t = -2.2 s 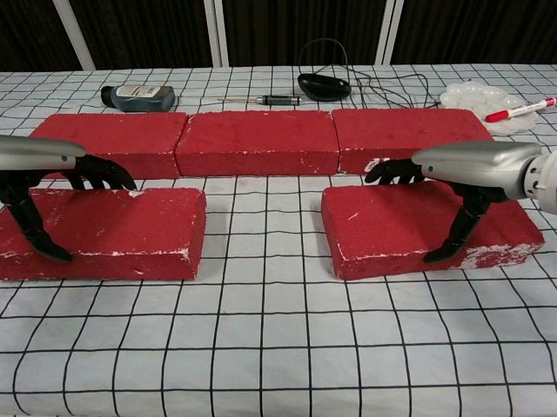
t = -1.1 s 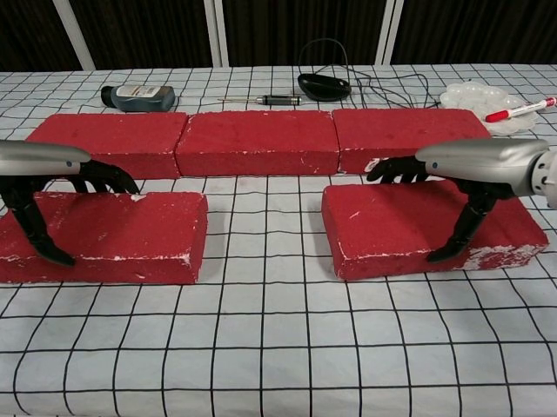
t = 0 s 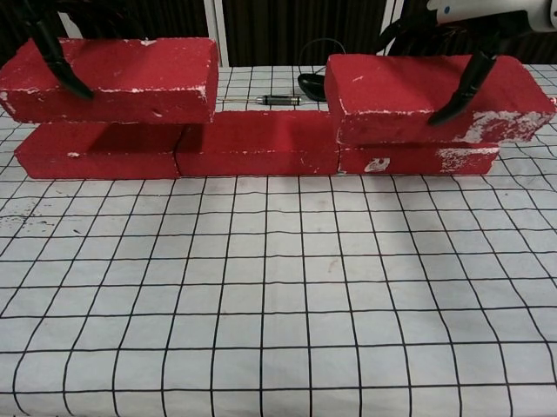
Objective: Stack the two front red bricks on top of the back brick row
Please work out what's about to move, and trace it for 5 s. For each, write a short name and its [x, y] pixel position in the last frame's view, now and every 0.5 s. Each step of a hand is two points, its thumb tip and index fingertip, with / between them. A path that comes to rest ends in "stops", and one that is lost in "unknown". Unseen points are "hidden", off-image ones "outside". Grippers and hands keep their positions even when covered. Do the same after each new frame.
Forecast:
red brick: [111, 80] [157, 94] [162, 100] [164, 104] [166, 111] [165, 112] [166, 112] stops
red brick with white scuffs: [436, 99] [375, 89] [350, 103] [345, 109] [341, 111] stops
left robot hand: [91, 96]/[142, 40] [143, 107]/[184, 59] [148, 112]/[188, 65] [150, 117]/[190, 69] [154, 122]/[193, 76] [153, 124]/[192, 78] [154, 124]/[193, 78] [158, 125]/[198, 78] stops
right robot hand: [429, 123]/[376, 50] [365, 105]/[314, 50] [337, 117]/[301, 66] [332, 124]/[299, 73] [328, 127]/[296, 75] [326, 127]/[295, 76] [326, 128]/[294, 77] [326, 129]/[294, 76] stops

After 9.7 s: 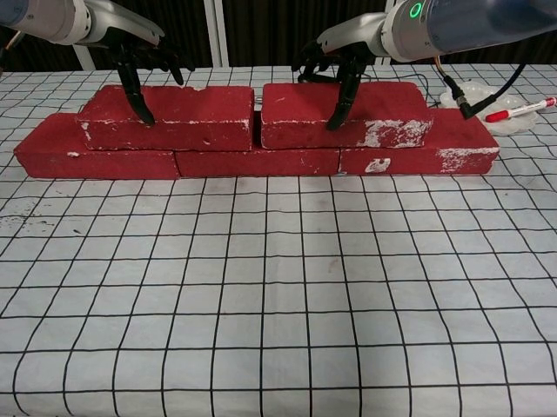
left robot hand: [153, 123]/[193, 70] [152, 120]/[191, 67] [147, 102]/[184, 49] [44, 96]/[91, 46] [32, 90]/[68, 35] [2, 153]/[61, 96] [14, 167]/[72, 109] [23, 175]/[79, 113] [31, 178]/[84, 110] [36, 175]/[90, 109] [40, 171]/[94, 109]
right robot hand: [328, 129]/[292, 70] [328, 127]/[291, 68] [328, 109]/[291, 51] [392, 65]/[366, 4] [432, 76]/[405, 7] [442, 79]/[416, 9] [453, 83]/[428, 10] [459, 83]/[433, 12] [466, 83]/[440, 12] [471, 83]/[445, 13] [474, 84]/[448, 14]

